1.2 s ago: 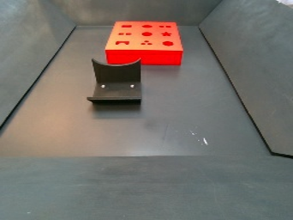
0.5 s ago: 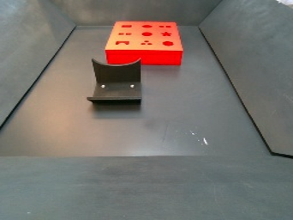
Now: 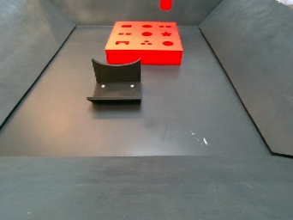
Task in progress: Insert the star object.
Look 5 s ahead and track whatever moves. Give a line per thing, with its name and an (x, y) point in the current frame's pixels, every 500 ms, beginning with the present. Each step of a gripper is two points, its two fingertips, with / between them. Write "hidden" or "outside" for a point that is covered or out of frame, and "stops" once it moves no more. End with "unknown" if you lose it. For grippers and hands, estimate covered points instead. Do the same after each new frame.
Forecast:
red star peg: (166, 5) (165, 8) (165, 13) (167, 17) (167, 18) (164, 18) (168, 19) (166, 21) (167, 24) (168, 26) (169, 28)
robot gripper: outside outside (158, 3)/(167, 2) (160, 11)/(169, 10) (160, 12)/(168, 11) (158, 13)/(167, 12) (162, 13)/(170, 12) (160, 16)/(169, 15) (160, 19)/(169, 18) (162, 21)/(170, 20) (163, 23)/(171, 22)

